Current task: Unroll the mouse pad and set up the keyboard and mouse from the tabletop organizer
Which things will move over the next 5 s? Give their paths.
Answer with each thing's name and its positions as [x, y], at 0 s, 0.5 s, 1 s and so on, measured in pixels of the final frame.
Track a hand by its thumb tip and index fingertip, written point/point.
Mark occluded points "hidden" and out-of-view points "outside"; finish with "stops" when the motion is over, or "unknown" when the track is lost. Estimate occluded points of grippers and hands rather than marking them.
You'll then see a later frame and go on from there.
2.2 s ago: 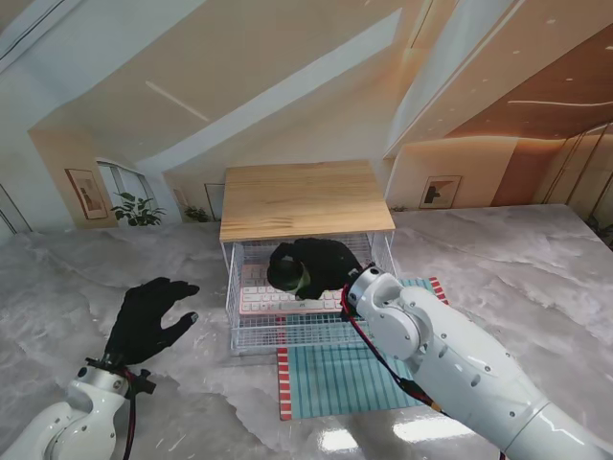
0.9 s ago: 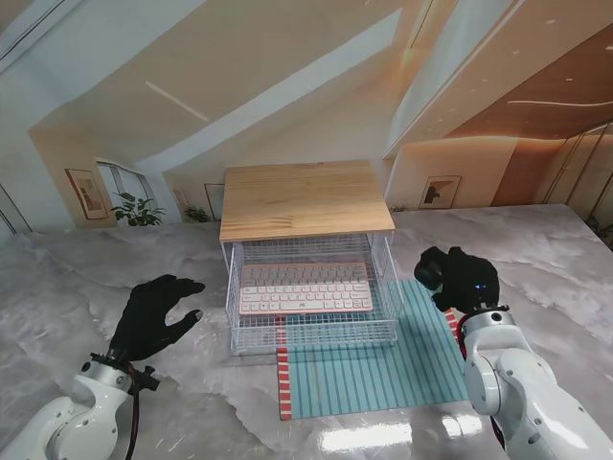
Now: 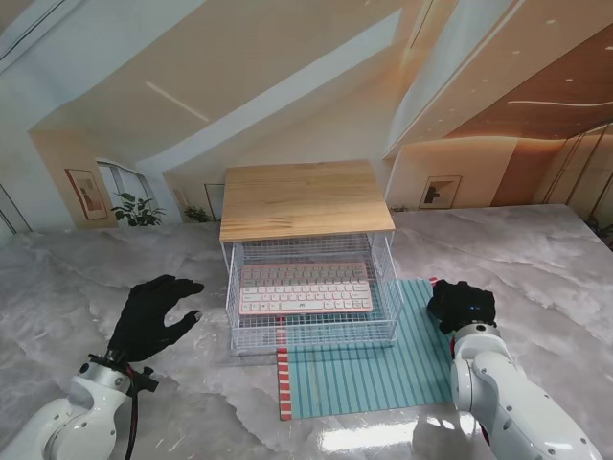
left hand: [199, 314]/[203, 287] [199, 314]/[203, 287] [200, 314]/[204, 287] [202, 312]/[206, 285] [204, 311]/[207, 284] [206, 309]/[210, 282] [208, 307]/[211, 279] [217, 303]/[210, 276] [233, 300]/[216, 277] [246, 298]/[225, 281] [245, 299]/[225, 285]
right hand: [442, 327]/[432, 294] [440, 328]/[431, 296] [432, 325]/[431, 291] [416, 302]/[417, 265] [388, 281]/[388, 241] [334, 284]/[331, 251] [292, 287]/[289, 263] [288, 288]/[287, 267] [287, 287]/[288, 267] [286, 285]/[287, 267] [284, 282]/[286, 264]

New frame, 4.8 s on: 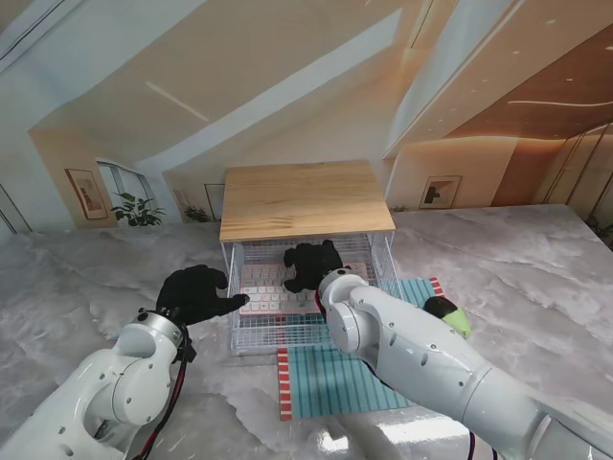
pink keyboard: [306, 288] [306, 288] [306, 288] [306, 288] [306, 288] [306, 291] [308, 296] [310, 301] [313, 318] stops
right hand: [284, 284]/[286, 265] [284, 280]/[286, 262] [285, 278]/[287, 259] [285, 277]/[288, 259] [284, 279]/[289, 263] [284, 277]/[291, 265] [283, 275]/[292, 268] [281, 276]/[290, 272] [285, 284]/[290, 283] stops

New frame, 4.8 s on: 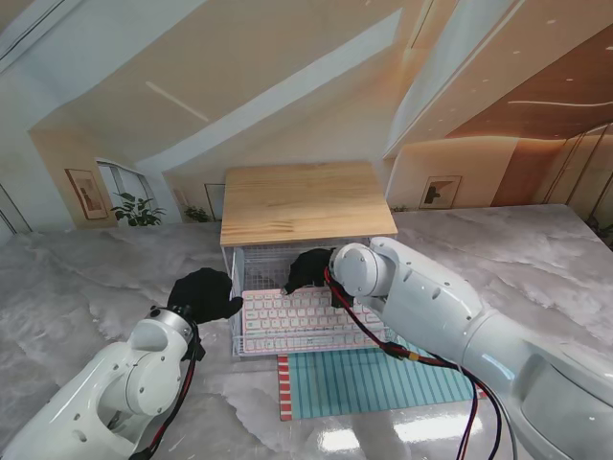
pink keyboard: [313, 319] [313, 319] [313, 319] [314, 321] [314, 321] [313, 322] [313, 318] [312, 312] [310, 301] [304, 279] [294, 263]
left hand: [242, 301]/[231, 288] [242, 300]/[231, 288] [242, 299]/[231, 287] [242, 299]/[231, 287] [241, 297]/[230, 284] [239, 295]/[229, 282] [236, 285]/[224, 273] [223, 280]/[210, 264] [201, 284]/[189, 262] [189, 289]/[177, 266] [186, 291]/[173, 268]
right hand: [284, 292]/[291, 287] [284, 295]/[290, 289] [294, 307]/[288, 291] [303, 311]/[286, 292] [303, 314]/[284, 293] [302, 317]/[283, 294] [302, 313]/[282, 290] [303, 308]/[282, 284] [303, 298]/[283, 273] [299, 281]/[281, 256] [288, 264]/[273, 235]

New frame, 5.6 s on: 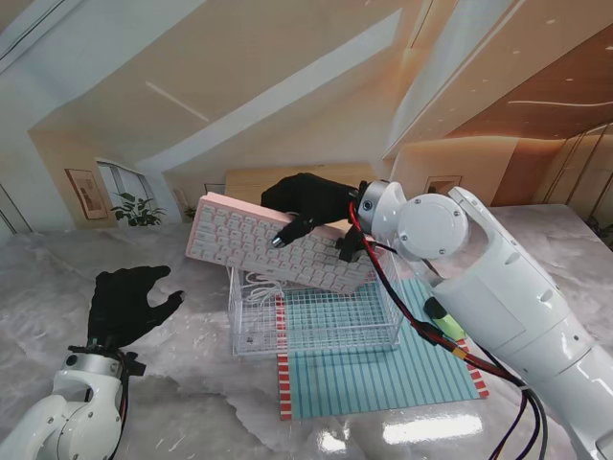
pink keyboard: [283, 244] [266, 239] [247, 263] [227, 303] [222, 333] [218, 359] [219, 378] [213, 390] [213, 398] [214, 403] [218, 404]
left hand: [183, 294]/[170, 270] [182, 294]/[168, 270] [167, 294]/[154, 269] [140, 292]/[130, 266] [130, 290]/[114, 263] [129, 289]/[114, 260] [133, 285]/[119, 257] [135, 284]/[121, 255] stops
right hand: [275, 243]/[264, 211] [265, 239]/[253, 202] [249, 264]/[234, 225] [227, 304]/[211, 265] [219, 330]/[201, 295] [213, 353]/[195, 321] [211, 371]/[191, 342] [204, 383]/[182, 356] [203, 391]/[183, 363] [202, 397]/[184, 369] [204, 396]/[189, 370]

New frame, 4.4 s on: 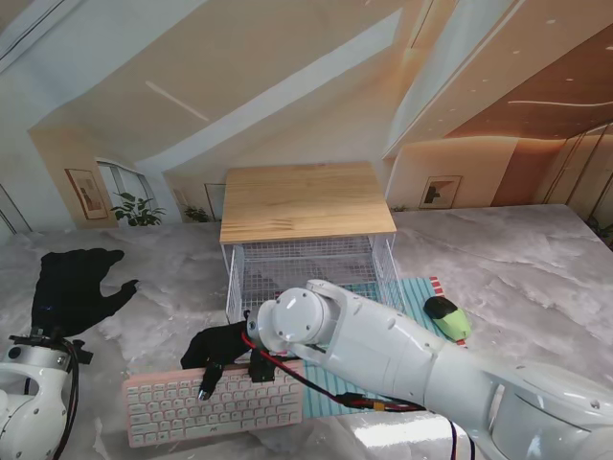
pink keyboard: [214, 402] [218, 404] [219, 410] stops
left hand: [137, 283]/[124, 254] [138, 282]/[124, 254] [138, 282]/[124, 254] [139, 281]/[124, 253] [140, 280]/[126, 252] [142, 279]/[129, 250] [145, 278]/[131, 250] [146, 278]/[132, 250] [148, 277]/[134, 249] [152, 275]/[139, 248] [158, 274]/[146, 247]
right hand: [202, 398]/[184, 369] [204, 396]/[188, 370] [204, 399]/[190, 373] [202, 397]/[192, 377] [191, 393]/[193, 378] [185, 388]/[189, 379] [181, 385]/[186, 378] [178, 382]/[180, 373] [192, 374]/[192, 365] [238, 367]/[241, 358] [273, 368]/[278, 359]

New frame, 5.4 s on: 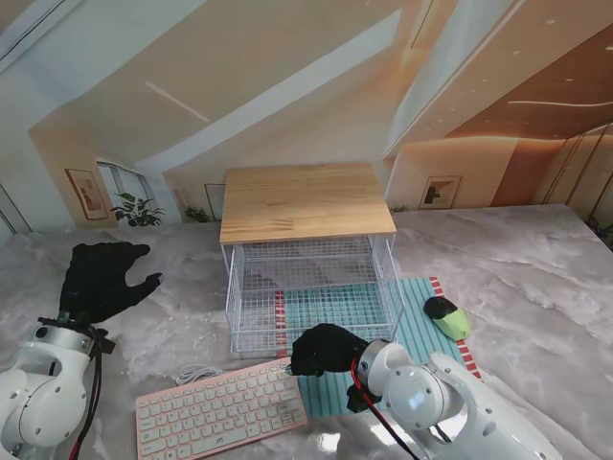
white wire mesh drawer: [313, 295] [313, 293] [311, 287] [310, 280] [309, 274] [308, 267] [307, 260] [307, 255] [306, 251] stops
right hand: [288, 370]/[294, 358] [292, 370]/[298, 357] [290, 359]/[295, 345] [288, 347]/[292, 333] [287, 334]/[292, 319] [287, 319]/[292, 304] [286, 305]/[293, 289] [285, 301]/[290, 286] [284, 298]/[288, 286] [284, 295]/[287, 283] [284, 291]/[286, 280]

